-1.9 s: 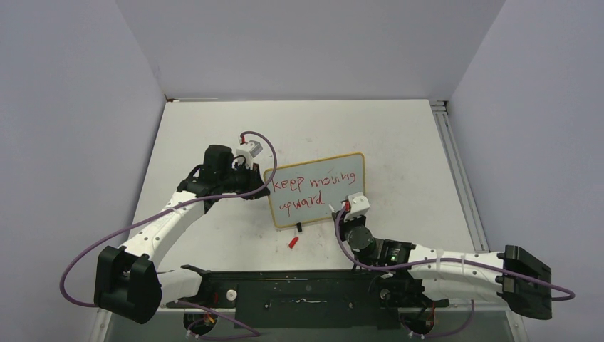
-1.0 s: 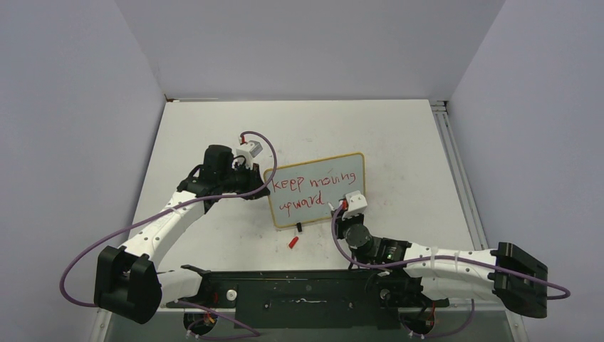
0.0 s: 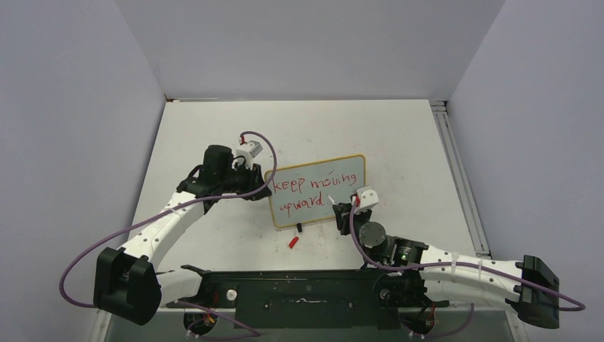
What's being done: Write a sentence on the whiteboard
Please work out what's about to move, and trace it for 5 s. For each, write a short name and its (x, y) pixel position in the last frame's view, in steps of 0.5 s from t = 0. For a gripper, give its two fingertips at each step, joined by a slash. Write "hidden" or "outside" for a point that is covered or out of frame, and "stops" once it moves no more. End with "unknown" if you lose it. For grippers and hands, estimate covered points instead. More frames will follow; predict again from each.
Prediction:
white marker pen: (339, 209) (339, 207) (344, 204) (351, 205) (353, 204) (354, 204) (354, 203) (355, 199) (345, 196) (337, 204) (332, 221)
red marker cap: (293, 242) (293, 242) (293, 242) hidden hidden hidden hidden (302, 213) (288, 216) (288, 225) (293, 236)
robot's left gripper: (267, 190)/(271, 192) (258, 189)/(273, 194) (262, 205)/(279, 215) (287, 232)/(301, 241) (289, 240)/(299, 246) (290, 241)/(295, 245) (292, 241)/(295, 243) (296, 226)/(299, 228) (280, 209)/(283, 212) (284, 227)/(285, 231) (288, 235)/(289, 239)
robot's right gripper: (335, 205)/(340, 203) (334, 203)/(339, 201) (340, 200)/(345, 198) (346, 201)/(351, 199) (348, 201)/(353, 199) (348, 201)/(353, 199) (349, 201)/(354, 199) (353, 197)/(358, 195) (335, 196)/(339, 193) (334, 197)/(336, 194) (331, 221)/(331, 219)

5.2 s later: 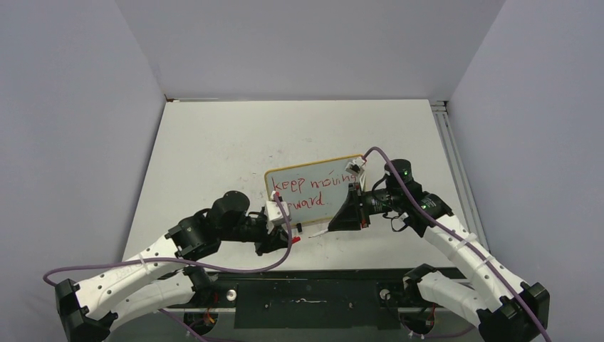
white marker pen: (329, 230) (326, 232) (323, 234) (321, 235) (321, 235) (320, 236) (319, 237) (317, 238) (314, 240) (312, 243) (309, 245)
red marker cap: (294, 241) (295, 243) (296, 245) (296, 245) (296, 246) (296, 246) (296, 246) (295, 246) (293, 246) (290, 248) (288, 252)
robot's left gripper: (290, 239)/(291, 243) (293, 242)/(293, 246) (293, 243)/(293, 247) (293, 244)/(294, 248) (293, 244)/(294, 248) (293, 244)/(294, 248) (293, 244)/(294, 248) (293, 244)/(294, 248) (290, 243)/(291, 247) (287, 246)/(288, 250) (284, 250)/(285, 254)
robot's right gripper: (329, 228)/(329, 225) (325, 232)/(325, 230) (324, 232)/(324, 229) (321, 233)/(321, 230) (321, 233)/(321, 230) (321, 234)/(321, 232) (320, 235)/(320, 232) (316, 235)/(316, 233) (308, 240)/(308, 237) (304, 243)/(304, 241) (300, 247)/(300, 244)

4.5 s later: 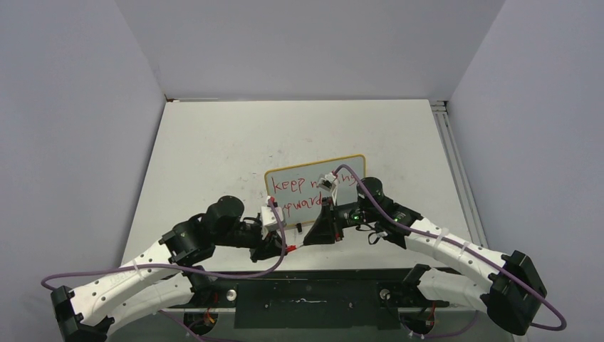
white marker pen: (311, 243) (309, 245) (308, 246) (308, 247) (311, 238) (315, 223) (320, 209) (319, 208) stops
red marker cap: (290, 248) (288, 252) (287, 254) (290, 252) (293, 240) (294, 222) (296, 204) stops
robot's left gripper: (287, 246)/(288, 250) (284, 250)/(285, 254) (283, 252)/(283, 256) (285, 237)/(289, 250) (282, 213)/(293, 235) (278, 191)/(292, 203) (287, 192)/(295, 199) (291, 191)/(294, 195) stops
robot's right gripper: (304, 243)/(304, 241) (300, 247)/(300, 244) (298, 249)/(299, 246) (304, 247)/(305, 244) (310, 233)/(312, 230) (314, 209)/(315, 205) (314, 206)/(314, 202) (314, 207)/(314, 202) (314, 206)/(313, 202) (315, 206)/(315, 202) (312, 202)/(311, 197)

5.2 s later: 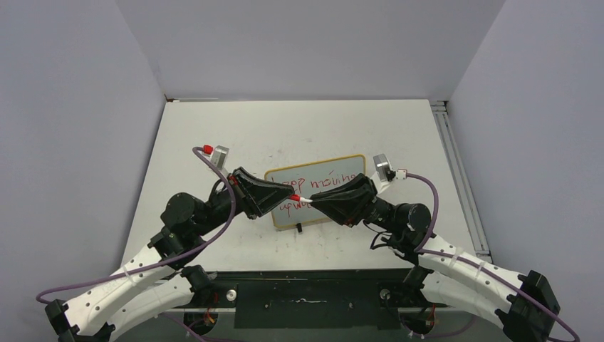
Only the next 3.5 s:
white marker pen: (316, 202) (317, 201) (317, 200) (359, 174) (391, 170) hidden (395, 212) (391, 212)
red marker cap: (293, 197) (294, 197) (295, 196) (345, 162) (385, 155) hidden (392, 197) (391, 197)
robot's left gripper: (295, 188)/(295, 190) (296, 187)/(297, 189) (297, 187)/(298, 188) (268, 171)/(288, 180) (221, 172)/(249, 172) (214, 180)/(243, 181) stops
robot's right gripper: (311, 201)/(310, 196) (311, 199)/(310, 194) (312, 199)/(312, 194) (349, 169)/(352, 166) (392, 167)/(398, 168) (402, 186)/(407, 188) (393, 199)/(397, 201) (393, 202)/(403, 208)

